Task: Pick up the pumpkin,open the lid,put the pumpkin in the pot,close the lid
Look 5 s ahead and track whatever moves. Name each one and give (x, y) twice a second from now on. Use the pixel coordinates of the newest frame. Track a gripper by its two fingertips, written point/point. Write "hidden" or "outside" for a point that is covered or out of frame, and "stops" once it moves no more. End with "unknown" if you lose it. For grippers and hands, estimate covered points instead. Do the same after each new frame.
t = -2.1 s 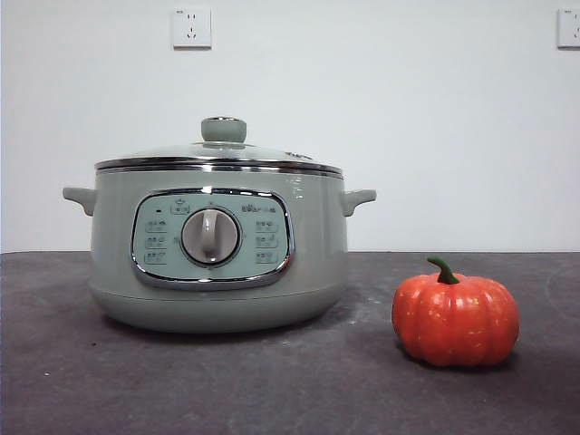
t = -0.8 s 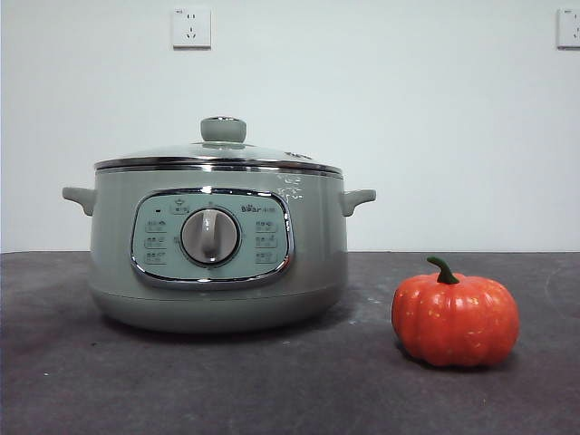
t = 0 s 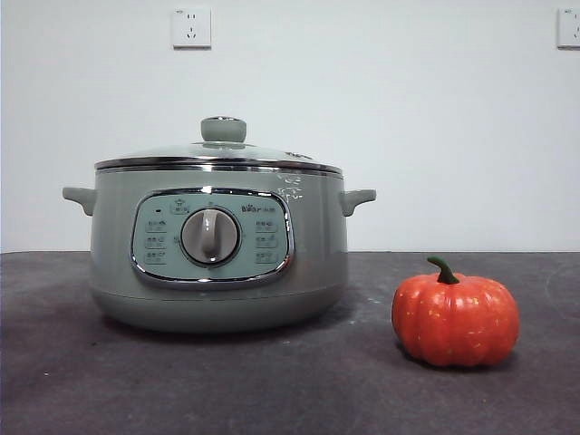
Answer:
orange toy pumpkin: (455, 316) (455, 316) (455, 316) (453, 269) (450, 193) (482, 40) (492, 18) (491, 16) (495, 18) (491, 21) (401, 43)
glass pot lid with green knob: (219, 151) (219, 151) (219, 151) (219, 151) (219, 151) (219, 151) (219, 151) (219, 151) (218, 149) (206, 123) hidden
left gripper: outside outside outside outside outside outside (182, 102)/(238, 78) (200, 145)/(261, 135) (209, 139)/(246, 135) (193, 102)/(234, 98) outside
right gripper: outside (473, 83)/(549, 147) (409, 266)/(491, 273) (411, 267)/(494, 262) (411, 191)/(494, 189) (443, 25)/(534, 50) (455, 0)/(543, 29) (454, 0)/(543, 28) (457, 0)/(546, 30) (448, 1)/(542, 32) (363, 25)/(444, 56)

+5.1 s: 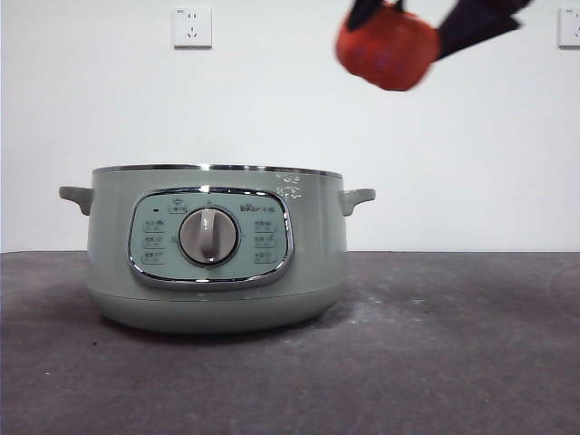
orange toy pumpkin: (388, 46) (237, 110) hidden hidden hidden hidden hidden hidden hidden hidden hidden
glass pot lid with green knob: hidden hidden hidden hidden hidden (149, 14) (195, 75) (211, 120) (215, 137) (218, 146) (217, 148)
left gripper: outside outside outside outside outside outside (190, 46)/(228, 39) (205, 99)/(242, 94) (209, 120)/(246, 116) (209, 133)/(247, 130) (207, 136)/(244, 134)
right gripper: (351, 28)/(430, 60) (204, 103)/(271, 124) (197, 200)/(266, 213) (186, 204)/(260, 215) outside outside outside outside outside outside outside

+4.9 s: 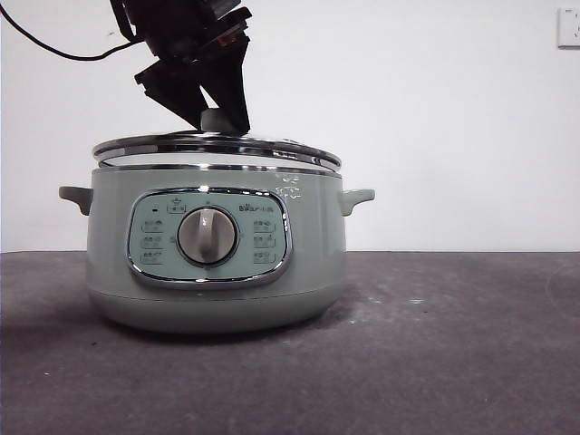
left gripper: (208, 134)/(245, 131) (207, 141)/(244, 139) (203, 139)/(248, 134) (169, 92)/(219, 63) outside outside outside outside outside outside outside

